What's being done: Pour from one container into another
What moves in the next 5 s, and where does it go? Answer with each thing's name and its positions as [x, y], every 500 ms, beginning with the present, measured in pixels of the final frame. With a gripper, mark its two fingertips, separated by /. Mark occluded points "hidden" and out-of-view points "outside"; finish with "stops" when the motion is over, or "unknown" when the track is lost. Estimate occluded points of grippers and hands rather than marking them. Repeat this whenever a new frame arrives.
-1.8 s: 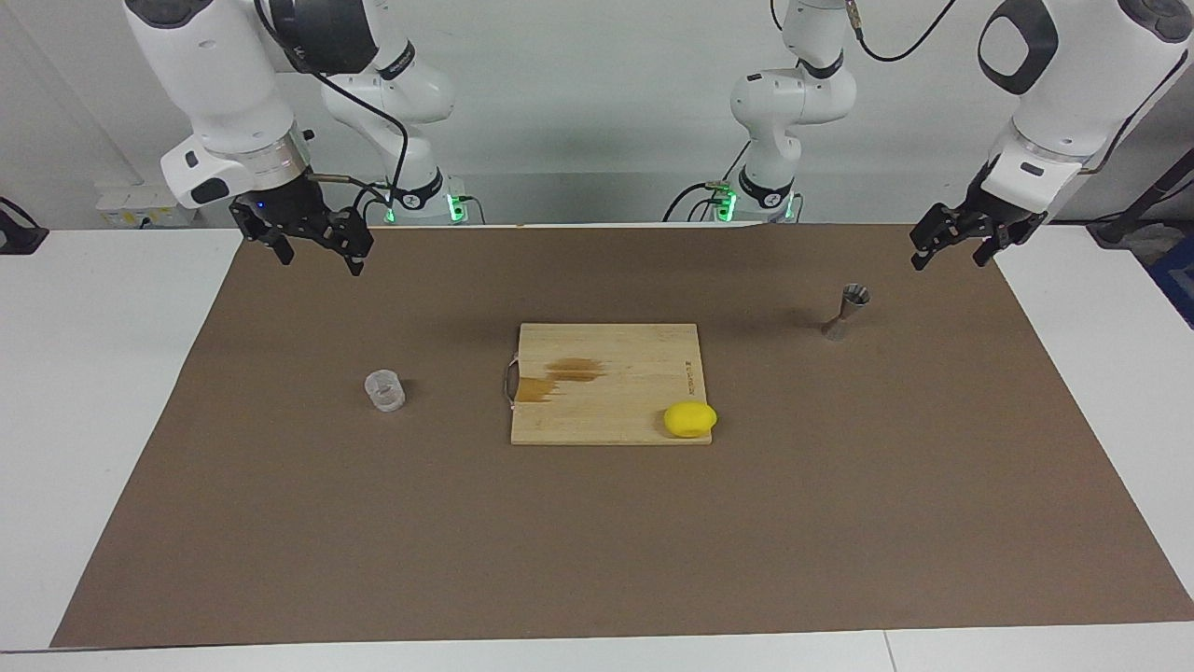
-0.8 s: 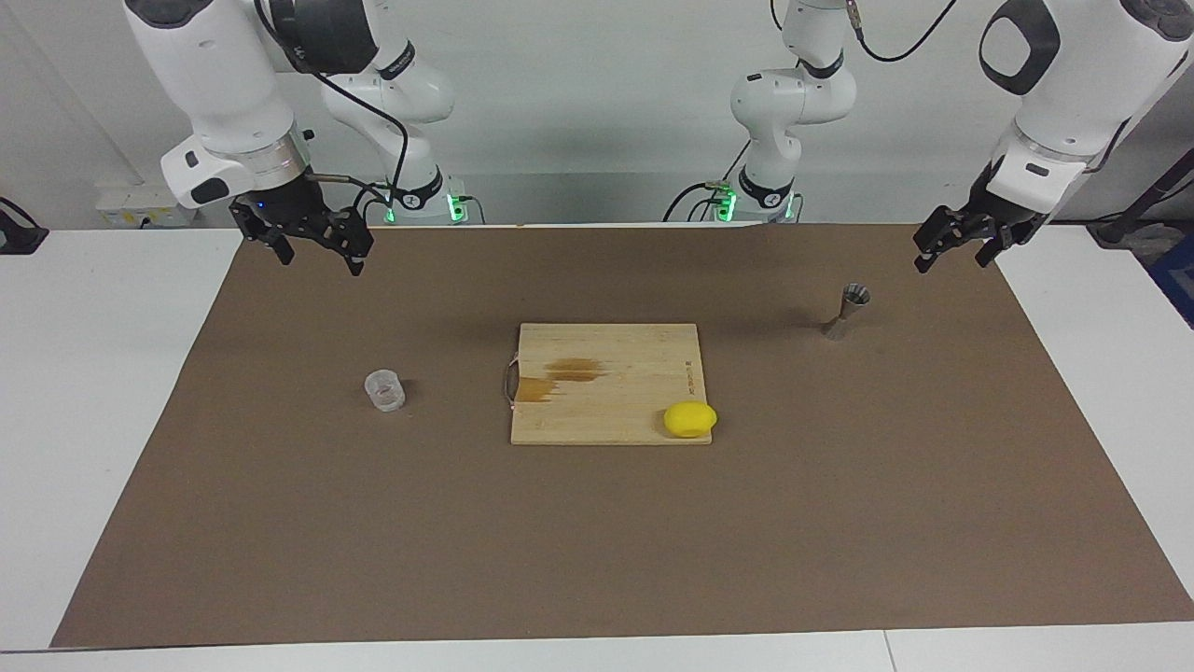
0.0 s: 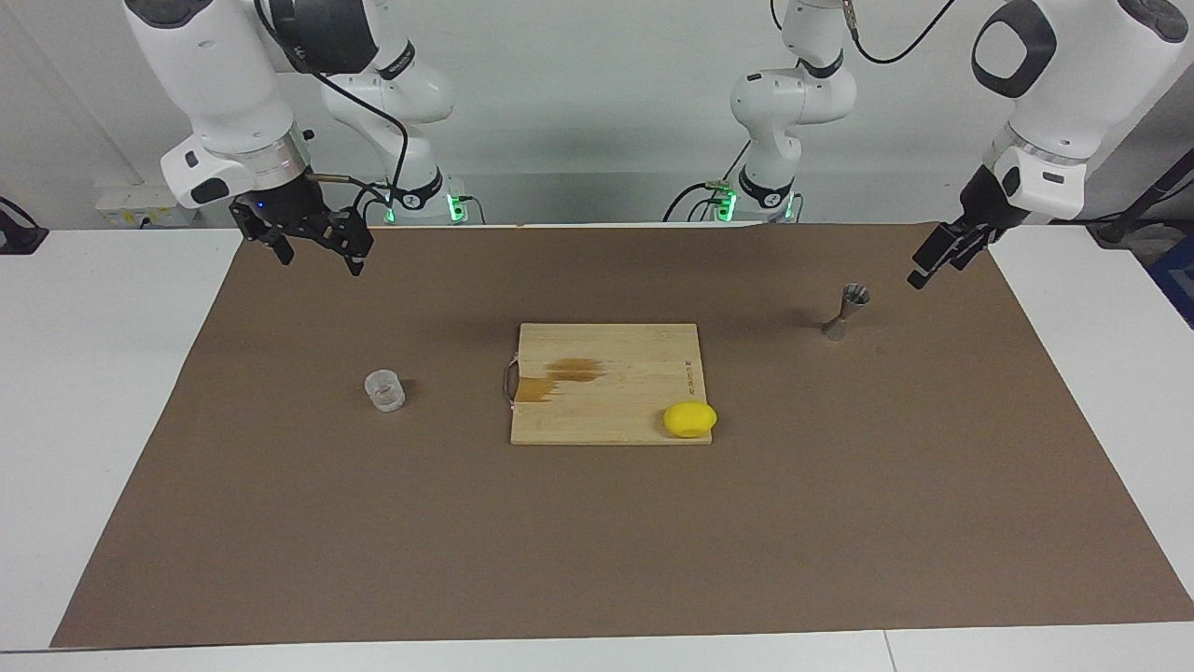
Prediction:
robot's left gripper: [919, 282]/[957, 265] [906, 282]/[946, 266] [887, 277]/[932, 266] [918, 252]/[958, 269] [950, 259]/[977, 297] [939, 269]/[956, 314] [891, 280]/[903, 326] [864, 287]/[876, 330] [862, 287]/[876, 326] [850, 279]/[862, 318] [849, 275]/[860, 313]

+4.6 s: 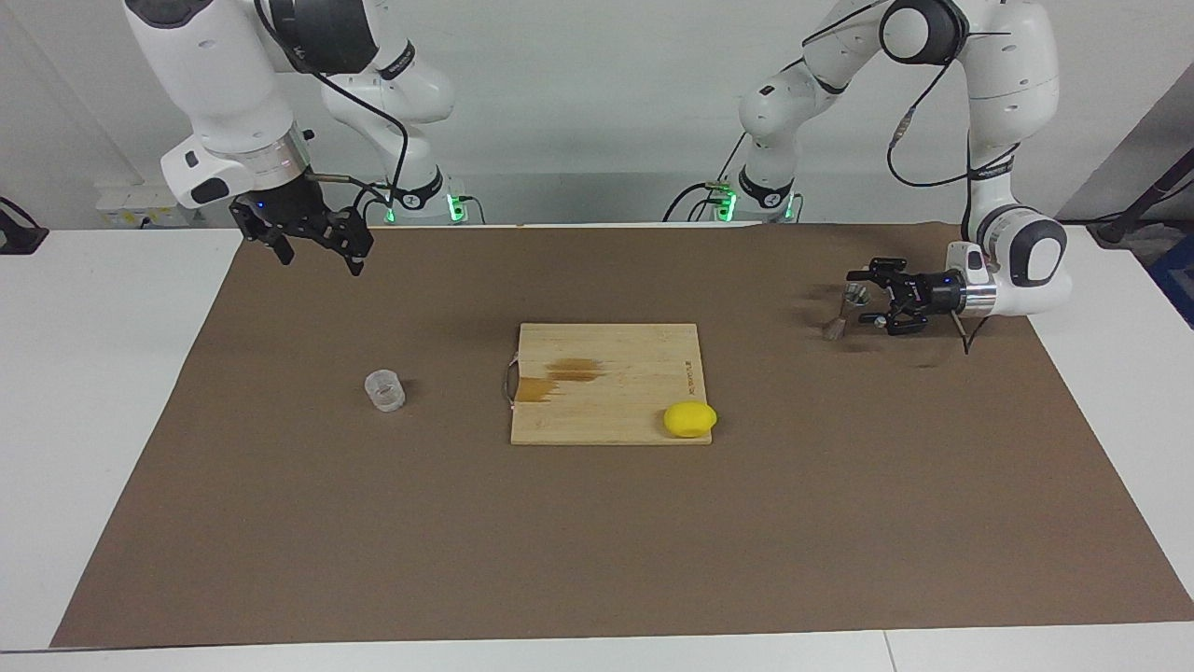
metal jigger: [845, 312] [845, 312] [845, 312] [845, 312] [843, 312] [823, 315] [771, 320] [713, 323] [637, 329] [581, 339] [566, 348]
robot's left gripper: [850, 276]/[861, 315] [848, 277]/[858, 311] [847, 283]/[854, 308] [847, 286]/[853, 307] [845, 286]/[850, 308] [829, 287]/[834, 309] [770, 293]/[771, 316] [702, 296]/[703, 322] [602, 306]/[606, 333] [556, 315]/[563, 339] [556, 322]/[564, 344]

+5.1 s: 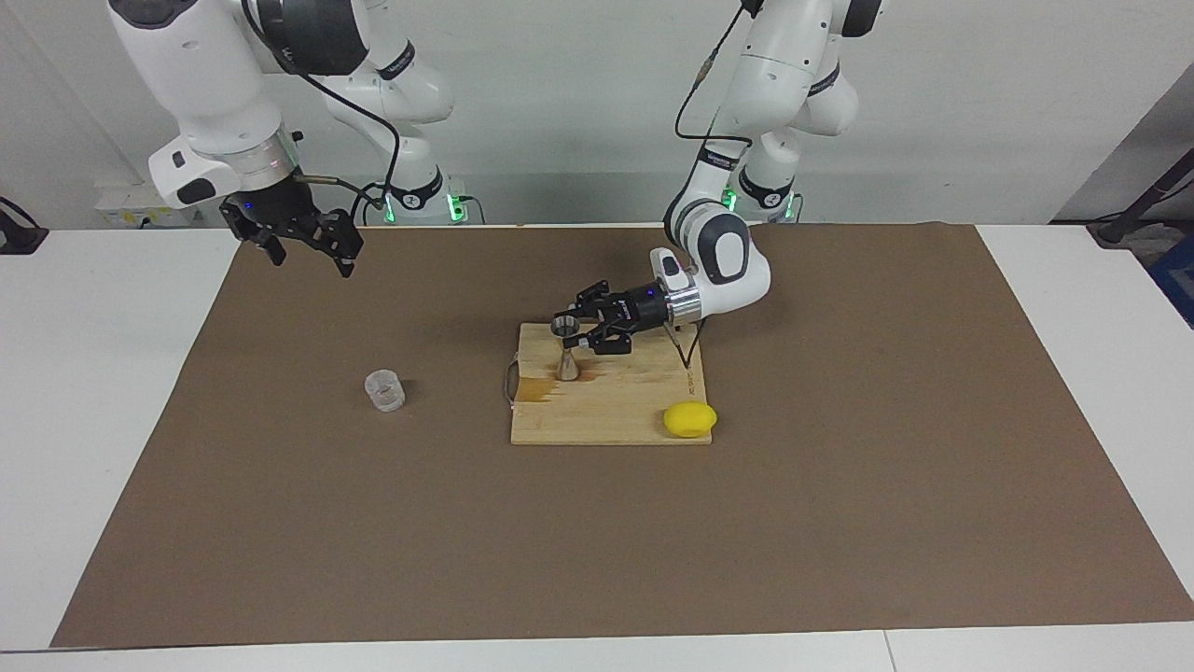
robot's left gripper: [557, 323]/[565, 345] [558, 324]/[567, 348] [569, 320]/[586, 361] [615, 310]/[630, 350] [692, 300]/[703, 340] [778, 286]/[784, 328] [844, 284]/[845, 329] [909, 261]/[919, 314] [939, 252]/[962, 305] [960, 211]/[1009, 254] [950, 188]/[1011, 211]
robot's right gripper: [283, 262]/[346, 272] [313, 274]/[349, 301] [309, 315]/[318, 356] [321, 361]/[323, 405] [342, 380]/[344, 420] [372, 373]/[374, 408] [382, 376]/[384, 408] [388, 384]/[389, 416] [393, 385]/[396, 416] [397, 389]/[399, 411] [406, 384]/[407, 406]

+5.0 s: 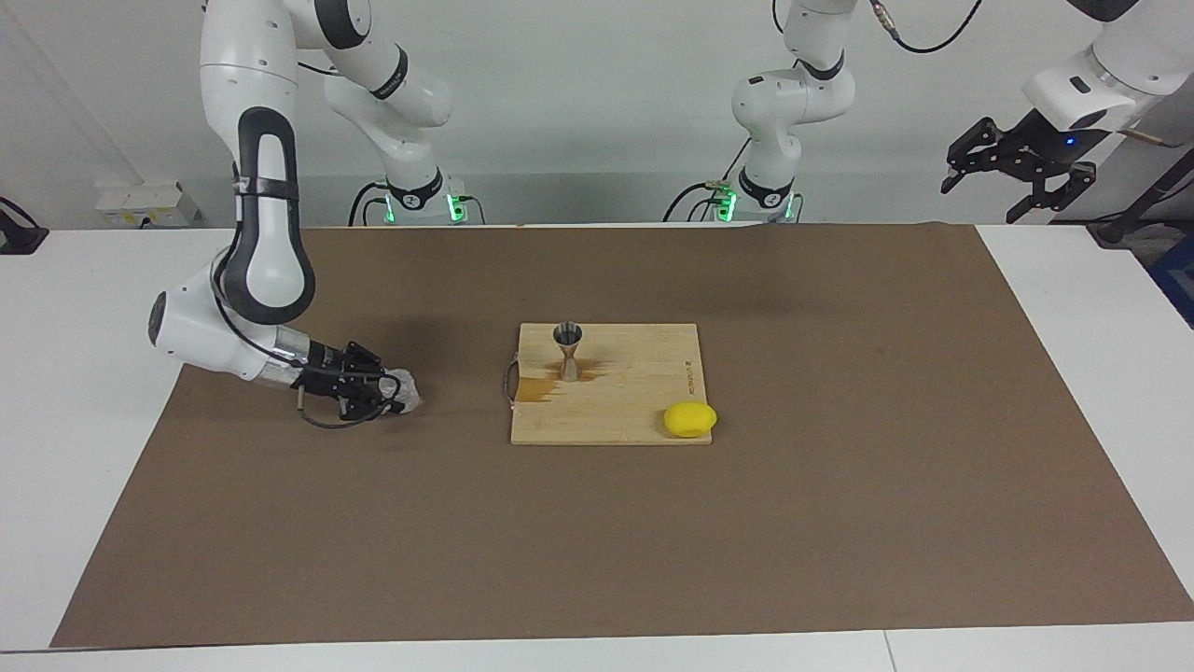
small clear cup: [401, 390] [475, 362] [510, 348] [535, 338] [534, 339] [535, 339] [535, 336] [533, 334] [532, 330] stops
robot's left gripper: [950, 189]/[1011, 212] [957, 193]/[1018, 205] [971, 199]/[1033, 207] [954, 213]/[1017, 211] [950, 217]/[1014, 215] stops
robot's right gripper: [404, 384]/[406, 407] [468, 359]/[472, 382] [506, 345]/[511, 370] [522, 337]/[529, 360] [533, 335]/[543, 356] [532, 334]/[544, 353] [530, 334]/[544, 352] [525, 332]/[541, 348] [525, 331]/[543, 347] [524, 330]/[543, 345] [531, 327]/[551, 342]

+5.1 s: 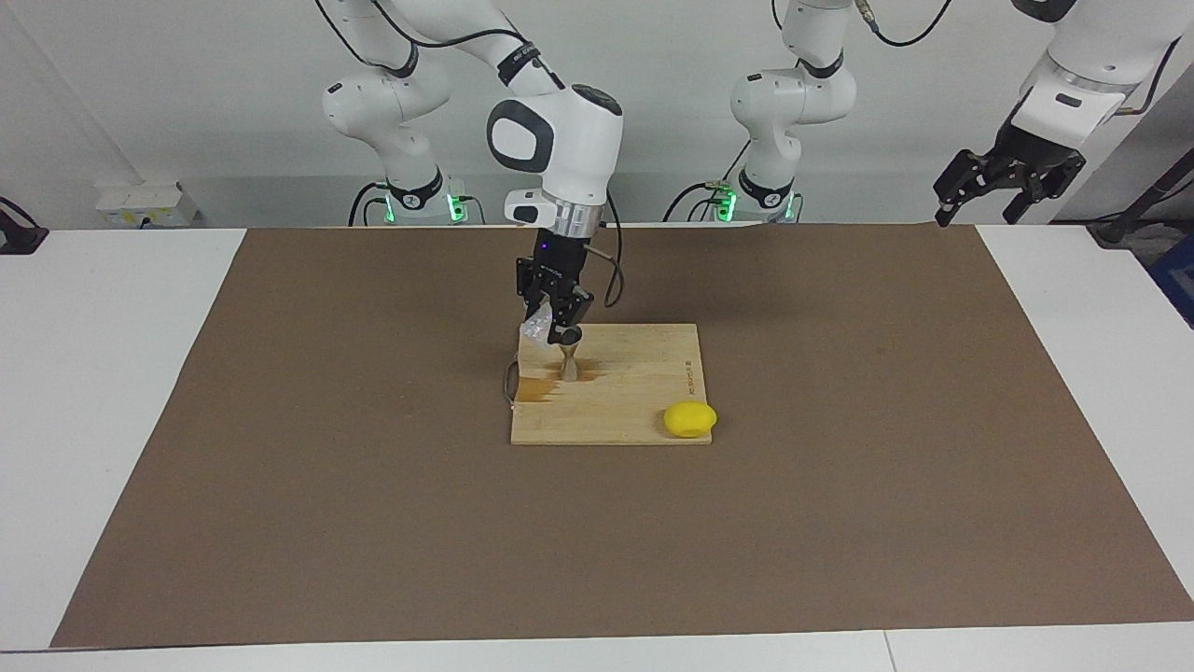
small clear cup: [539, 323] [541, 321] [545, 323] [538, 332] [535, 337] [525, 338] [466, 361] [404, 382] [361, 386] [339, 386] [336, 386]
robot's left gripper: [947, 220]/[1009, 217] [952, 224]/[1014, 220] [946, 233]/[1008, 229] [946, 245]/[1008, 240] stops
robot's right gripper: [531, 327]/[552, 341] [535, 326]/[555, 340] [538, 326]/[554, 343] [538, 326]/[549, 345] [530, 332]/[537, 353] [516, 337]/[523, 360] [458, 360]/[460, 383] [396, 380]/[393, 404] [367, 380]/[362, 403] [343, 380]/[338, 403] [330, 369]/[316, 412]

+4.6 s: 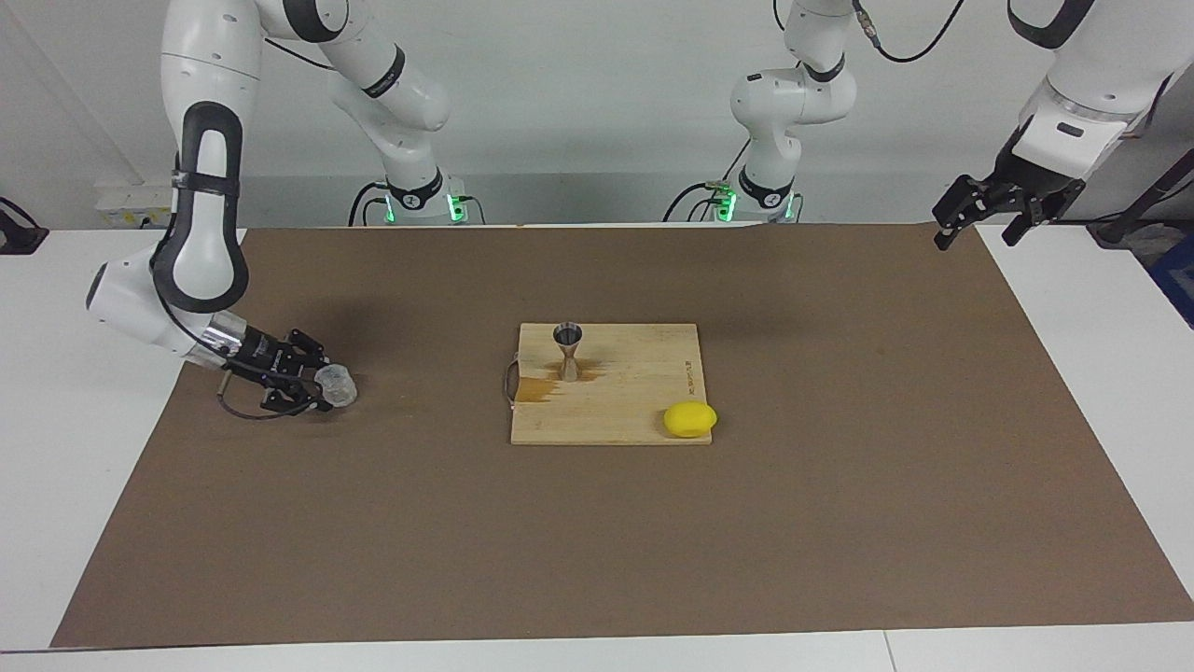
robot's right gripper: [340, 379]/[333, 407] [323, 369]/[309, 412] [278, 352]/[276, 389] [305, 337]/[339, 364] [319, 325]/[371, 337] [290, 280]/[353, 292] [300, 262]/[366, 270] [301, 262]/[366, 270] [297, 259]/[362, 267] [289, 253]/[355, 261] [288, 254]/[352, 262]

